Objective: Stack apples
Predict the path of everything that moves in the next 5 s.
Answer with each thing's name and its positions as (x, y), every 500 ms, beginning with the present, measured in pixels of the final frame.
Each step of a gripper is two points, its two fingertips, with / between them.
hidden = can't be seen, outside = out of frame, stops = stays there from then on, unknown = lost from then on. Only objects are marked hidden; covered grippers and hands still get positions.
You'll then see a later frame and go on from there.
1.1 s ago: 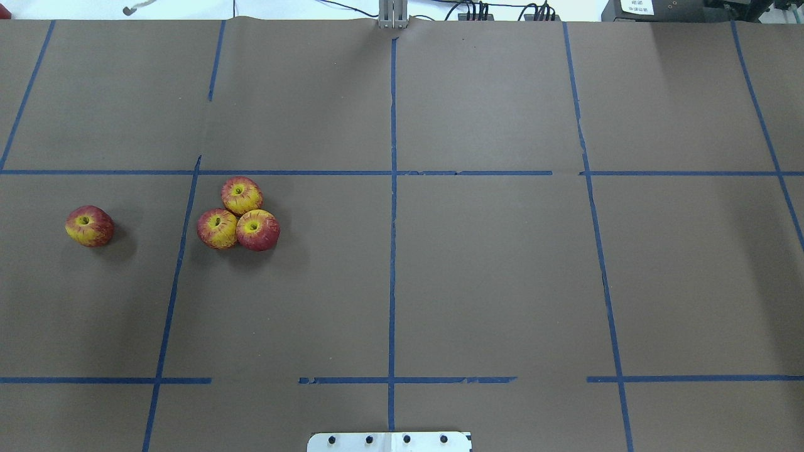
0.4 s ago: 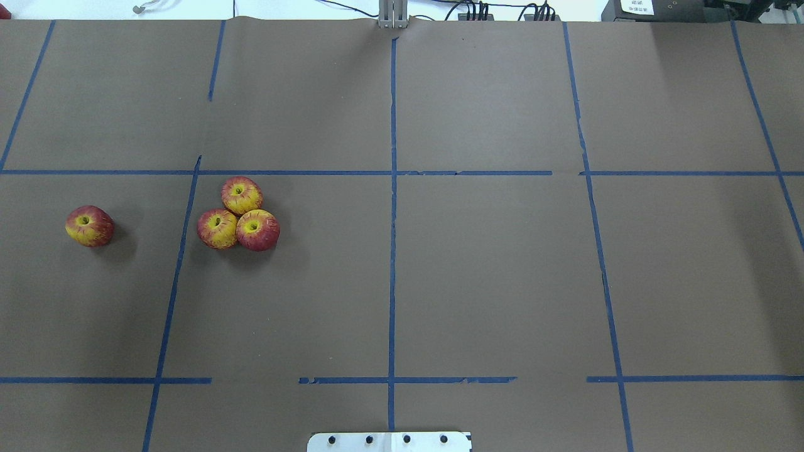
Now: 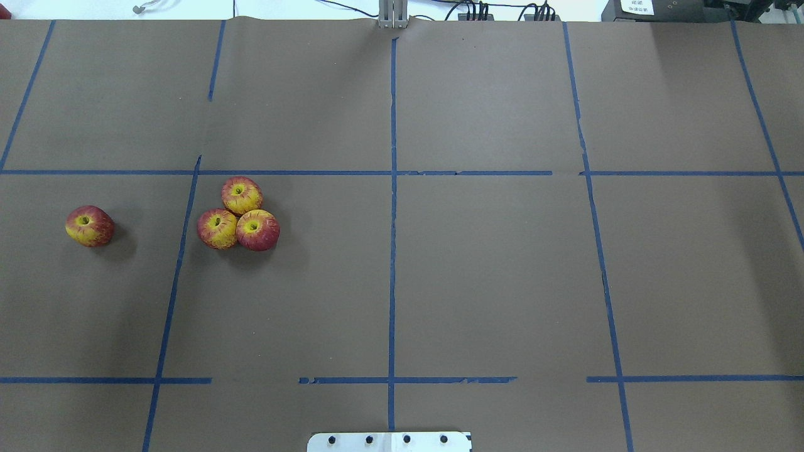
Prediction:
red-yellow apple: (89, 226) (89, 226) (89, 226) (89, 226) (89, 226) (91, 227) (100, 218) (147, 206) (214, 199) (222, 204) (224, 205)
robot's left gripper: outside outside (45, 198)/(87, 211) (63, 207)/(103, 224) (66, 206)/(107, 224) (77, 213)/(115, 230) (91, 207)/(121, 221) (149, 176)/(183, 183) (204, 189)/(238, 192) (210, 196)/(243, 199) (208, 195)/(246, 198)

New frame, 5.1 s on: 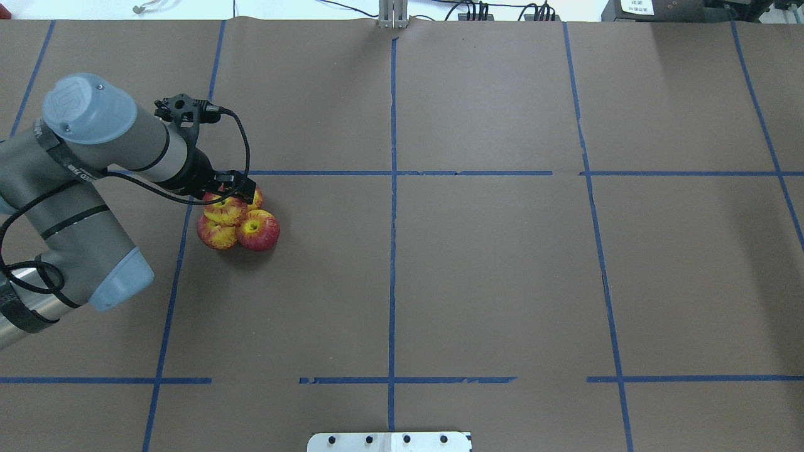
robot's left gripper: (204, 193)/(248, 197) (203, 193)/(248, 197) (140, 156)/(188, 162) outside/(4, 145) outside outside outside outside stops

